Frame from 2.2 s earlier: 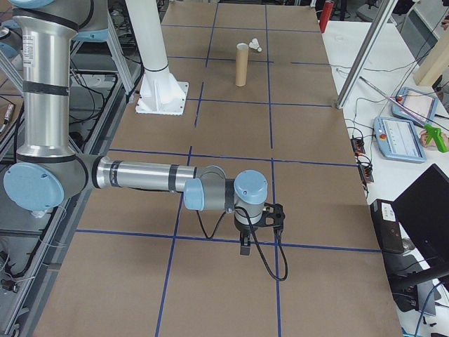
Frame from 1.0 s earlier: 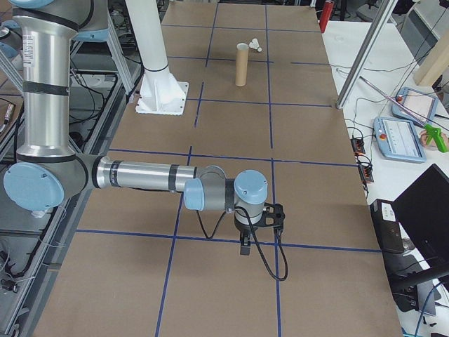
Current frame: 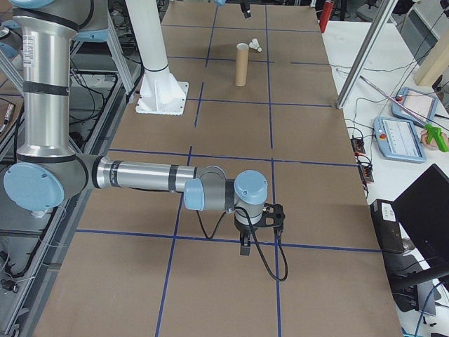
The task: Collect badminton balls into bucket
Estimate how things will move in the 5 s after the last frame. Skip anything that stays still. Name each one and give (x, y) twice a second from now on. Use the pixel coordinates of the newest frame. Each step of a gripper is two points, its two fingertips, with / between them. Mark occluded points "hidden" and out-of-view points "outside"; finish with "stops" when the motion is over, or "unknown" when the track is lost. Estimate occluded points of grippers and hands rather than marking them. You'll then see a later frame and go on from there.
white shuttlecock: (255, 45) (255, 45) (255, 45) (255, 45) (255, 43) (254, 41) (253, 38) (250, 28) (247, 16) (245, 9) (247, 11)
right gripper: (246, 18)/(250, 17) (249, 31)/(254, 28) (252, 38)/(258, 35) (254, 41)/(260, 39) (254, 40)/(259, 38) (254, 38)/(257, 36) (254, 36)/(256, 34) (251, 26)/(253, 24) (248, 14)/(249, 11) (246, 6)/(247, 4) (247, 9)/(248, 7)

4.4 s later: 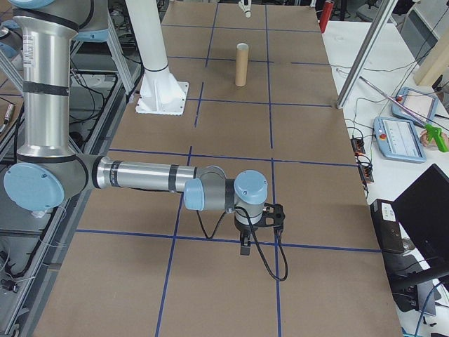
white shuttlecock: (245, 8) (247, 10) (248, 13) (248, 18) (245, 25) (244, 30) (243, 36) (243, 42) (243, 47) stops
right gripper: (246, 5)/(247, 3) (247, 8)/(248, 6) (248, 12)/(249, 9) (247, 17)/(248, 14) (244, 25)/(245, 22) (243, 31)/(244, 28) (241, 37)/(243, 34) (241, 41)/(242, 38) (241, 43)/(242, 41) (249, 36)/(250, 34) (257, 30)/(257, 27)

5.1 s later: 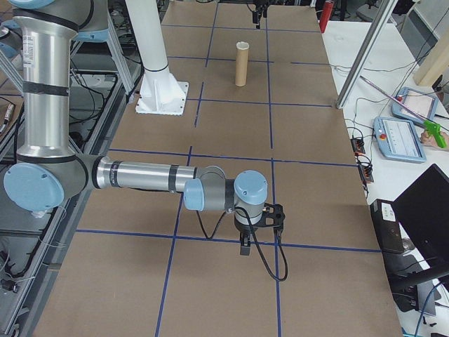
right gripper: (257, 29)/(258, 26) (264, 13)/(265, 11) outside outside outside outside outside outside outside outside outside

